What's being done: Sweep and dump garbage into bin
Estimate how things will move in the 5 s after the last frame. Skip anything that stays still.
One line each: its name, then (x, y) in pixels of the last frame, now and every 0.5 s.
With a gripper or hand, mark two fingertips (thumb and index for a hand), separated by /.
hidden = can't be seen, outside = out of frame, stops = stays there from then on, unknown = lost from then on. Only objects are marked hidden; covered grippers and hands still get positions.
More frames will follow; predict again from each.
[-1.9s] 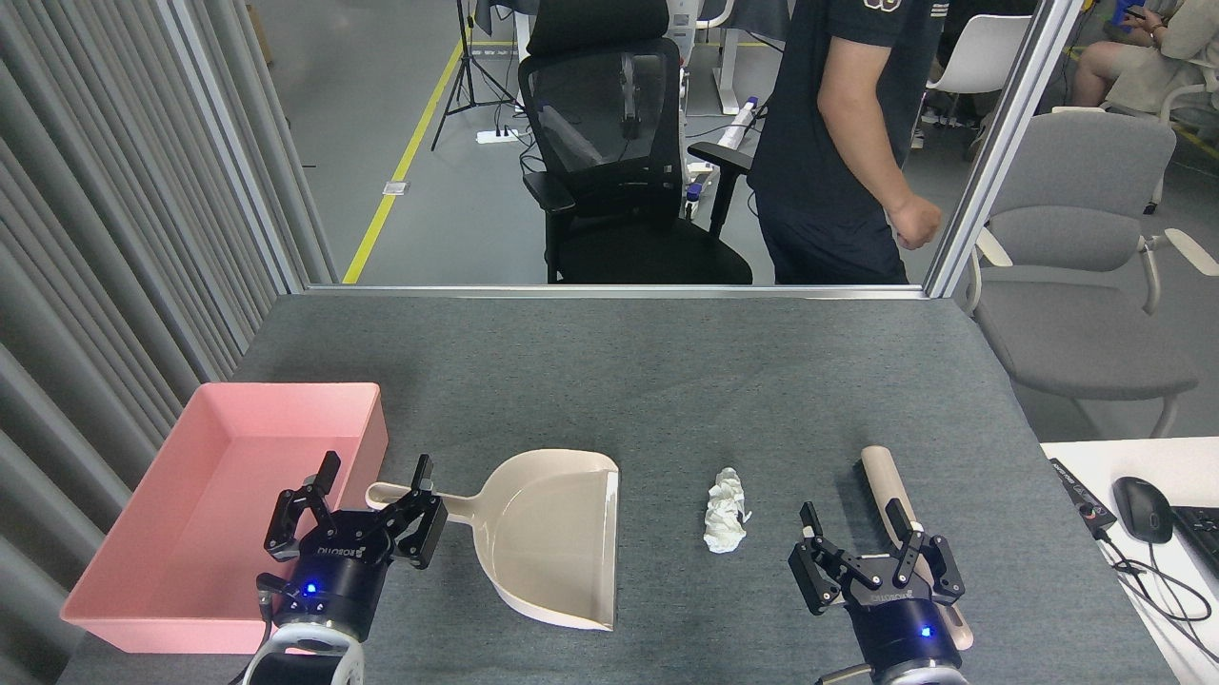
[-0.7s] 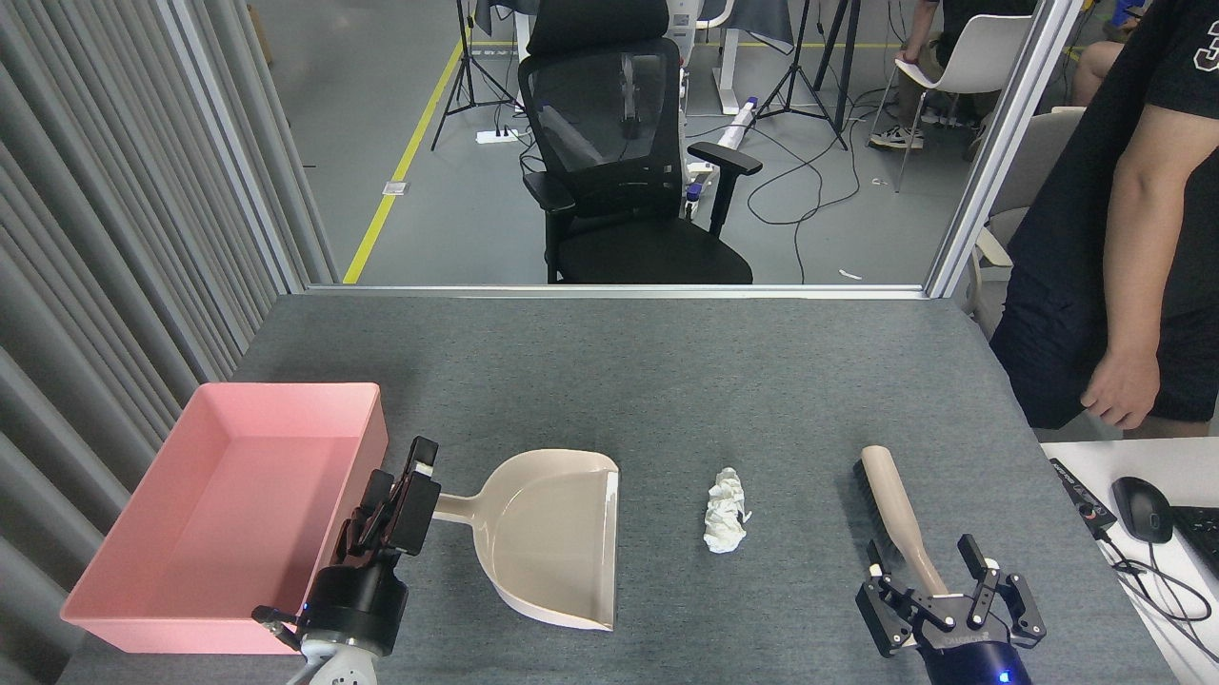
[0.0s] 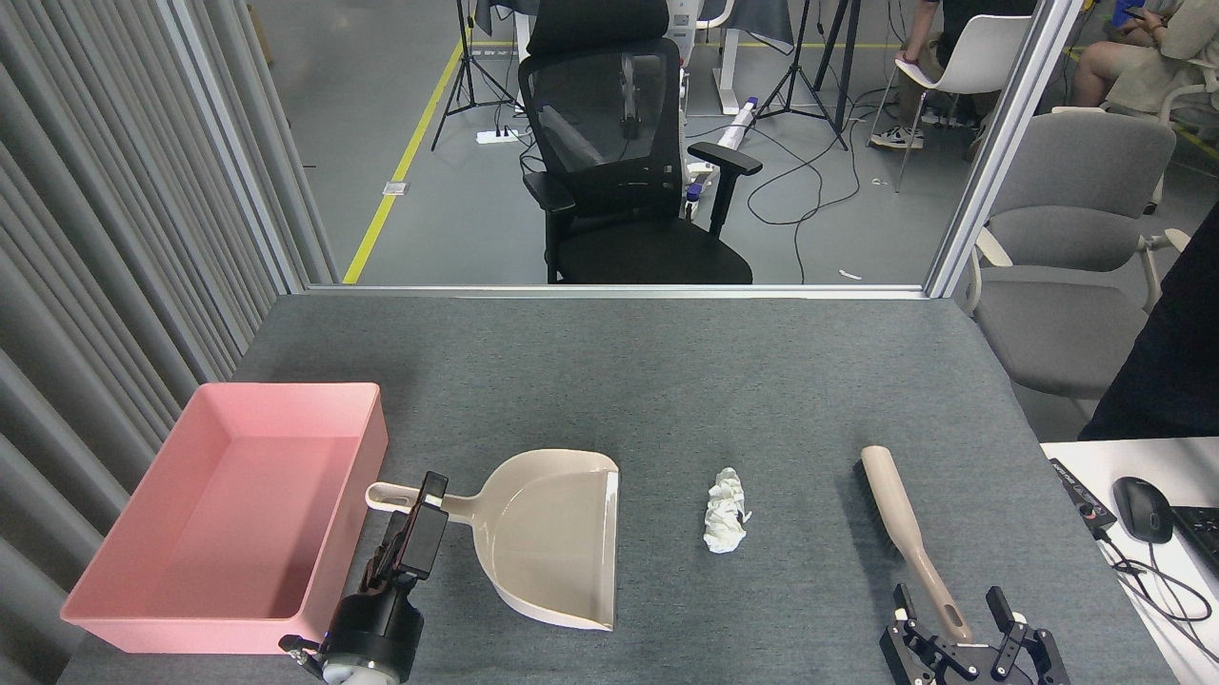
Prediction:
beige hand brush: (905, 533) (905, 533) (905, 533) (905, 533) (905, 533) (905, 533) (905, 533) (902, 532) (888, 529) (867, 527) (853, 525)
robot's left gripper: (418, 517)/(446, 481) (423, 523)/(446, 485) (425, 524)/(448, 486) (426, 526)/(449, 488) (425, 526)/(448, 488) (425, 526)/(448, 488) (425, 526)/(448, 488) (425, 526)/(448, 488) (426, 530)/(449, 493) (440, 548)/(463, 509) (435, 537)/(456, 495)
robot's right gripper: (987, 584)/(903, 583) (990, 595)/(906, 593) (984, 607)/(901, 604) (972, 603)/(909, 601) (966, 603)/(913, 601) (964, 604)/(915, 603) (961, 604)/(920, 603) (946, 601)/(924, 601) (929, 597)/(920, 597) (905, 600)/(896, 600) (894, 598)/(884, 598)

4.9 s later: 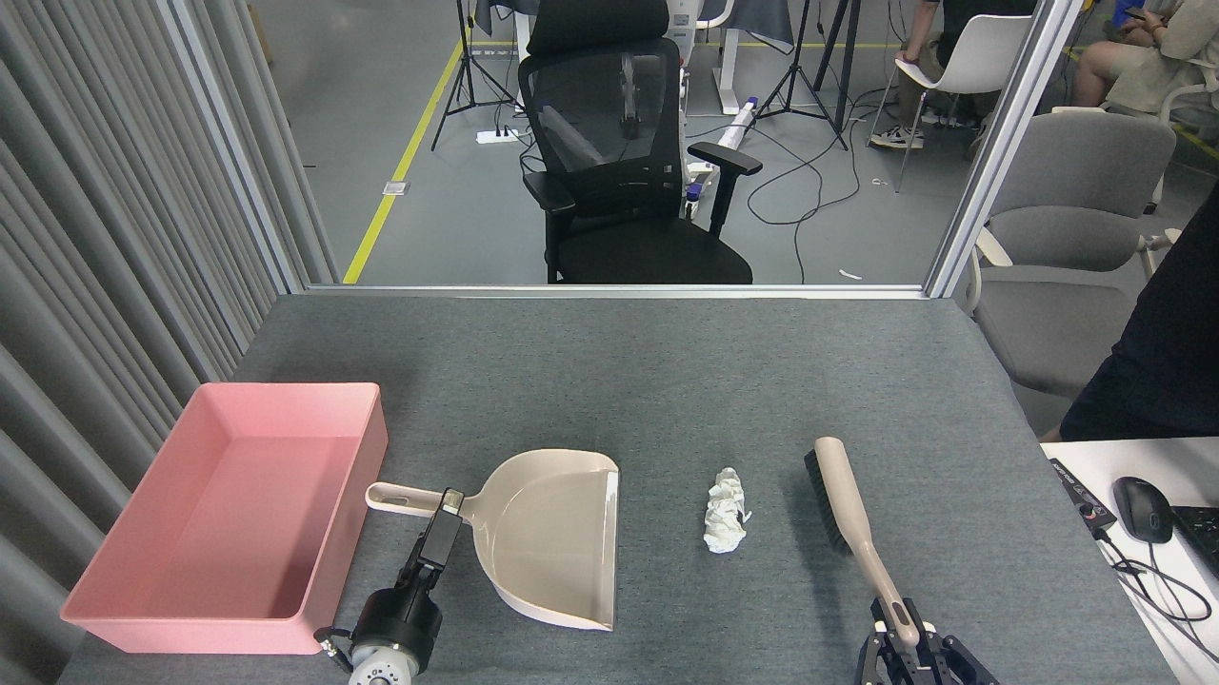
beige dustpan: (535, 533) (535, 533) (535, 533) (535, 533) (539, 532) (541, 532) (540, 534) (539, 534) (535, 509) (506, 478) (392, 434)
beige hand brush: (853, 525) (849, 525) (845, 524) (842, 521) (842, 520) (815, 519) (698, 527) (550, 510) (708, 517) (803, 525) (804, 531)
small crumpled paper ball: (728, 493) (728, 493) (728, 493) (728, 493) (728, 493) (728, 493) (650, 503) (520, 519) (516, 490) (487, 458) (374, 418)
large crumpled paper ball: (724, 527) (724, 527) (724, 527) (724, 527) (724, 527) (724, 527) (633, 542) (527, 568) (523, 544) (493, 513) (380, 472)
human hand on the left: outside outside (1153, 432)/(1121, 417) (1029, 352)/(1018, 365) (1036, 286)/(1025, 299) (996, 234)/(983, 244) (937, 213)/(922, 221) outside outside outside outside
human hand on the right: outside outside outside outside outside (1133, 378)/(1153, 377) (997, 296)/(1011, 303) (865, 221)/(880, 232) (816, 161)/(829, 172) (780, 114)/(791, 124) (769, 97)/(781, 105)
robot's left gripper: (441, 540)/(463, 498) (412, 527)/(431, 484) (418, 520)/(430, 483) (417, 501)/(423, 480) (424, 495)/(427, 484) (430, 495)/(432, 487) (427, 495)/(429, 487) (425, 504)/(427, 496) (417, 487)/(418, 479) (405, 454)/(405, 447) (265, 409)/(264, 401)
robot's right gripper: (894, 598)/(884, 598) (887, 597)/(877, 597) (887, 595)/(876, 595) (883, 594)/(872, 593) (884, 592)/(872, 592) (868, 595)/(864, 595) (754, 601)/(751, 601) (588, 586)/(583, 587) (774, 555)/(768, 555) (850, 610)/(844, 610) (854, 611)/(845, 612)

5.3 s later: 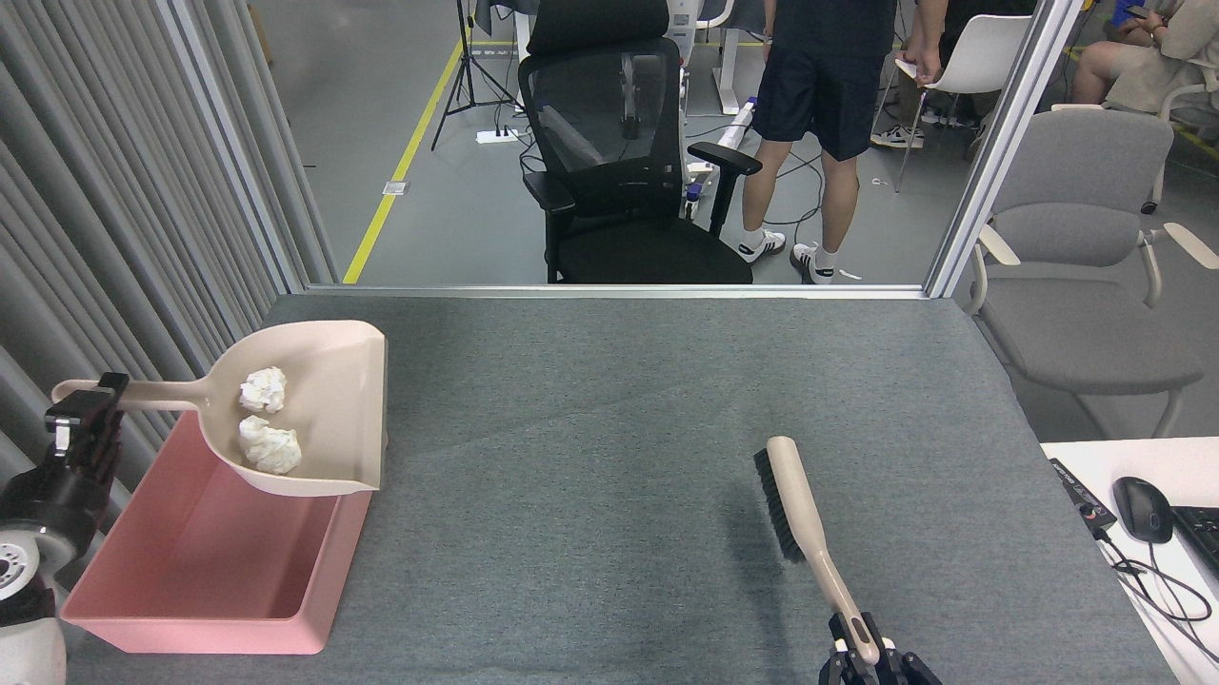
beige dustpan: (280, 405) (123, 445) (113, 436) (141, 390) (308, 365) (511, 446) (545, 492) (547, 509) (556, 523) (558, 533) (558, 533)
beige hand brush: (804, 531) (800, 533) (796, 531) (798, 529) (808, 525) (828, 520) (838, 519) (836, 521) (827, 529) (815, 544) (815, 544)
small crumpled paper ball: (263, 390) (98, 430) (276, 492) (298, 477) (295, 499) hidden (295, 499) stops
large crumpled paper ball: (269, 445) (108, 487) (187, 517) (214, 575) stops
human hand on the left: (916, 76)/(924, 88) (876, 48)/(890, 57) (856, 136)/(846, 141) (856, 137)/(848, 145) (888, 136)/(878, 142) (890, 152)/(880, 158) (823, 159)/(815, 171) (815, 168)/(805, 180) (847, 193)/(838, 206) (864, 210)/(856, 224) (834, 193)/(825, 206)
human hand on the right: outside (831, 107)/(840, 112) (894, 112)/(906, 118) (989, 109)/(1002, 124) (1016, 151)/(1019, 163) (998, 155)/(1000, 169) (964, 164)/(967, 179) (942, 201)/(941, 215) (945, 224)/(939, 240) (1002, 223)/(1000, 239) (970, 242)/(964, 261)
robot's left gripper: (138, 396)/(136, 387) outside outside outside (187, 311)/(185, 303) (407, 421)/(408, 414) (426, 459)/(427, 452) (428, 479)/(429, 471) (442, 493)/(444, 482) (433, 523)/(443, 481) (395, 557)/(413, 516)
robot's right gripper: (853, 611)/(844, 611) (849, 611)/(840, 611) (846, 611)/(837, 612) (847, 610)/(837, 611) (854, 606)/(843, 606) (883, 599)/(872, 600) (888, 598)/(875, 598) (888, 598)/(872, 598) (883, 602)/(862, 603) (893, 607)/(843, 609) (900, 585)/(828, 590)

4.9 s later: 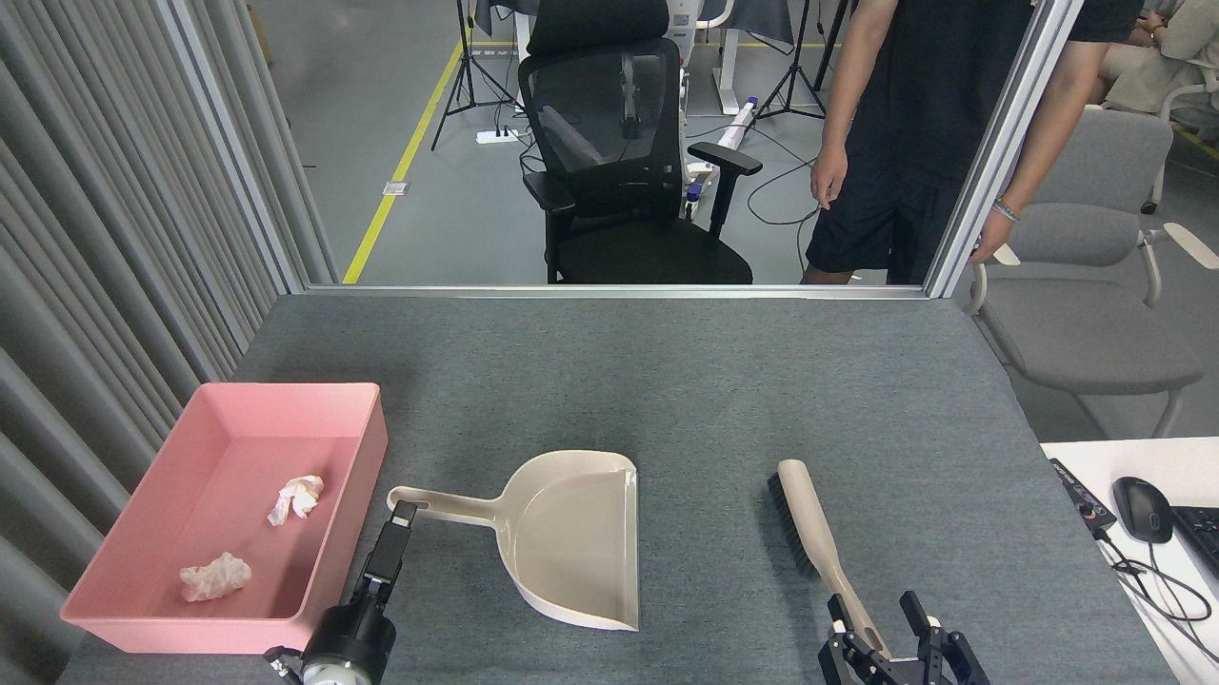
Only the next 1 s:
human hand on the left: (834, 196)/(825, 209) (834, 177)/(825, 188) (868, 205)/(859, 218)
human hand on the right: (977, 244)/(971, 263) (934, 236)/(928, 255) (988, 232)/(986, 249)
robot's left gripper: (404, 552)/(419, 510) (371, 534)/(411, 504) (314, 480)/(395, 484)
robot's right gripper: (906, 591)/(834, 596) (870, 527)/(794, 527) (809, 465)/(733, 469)

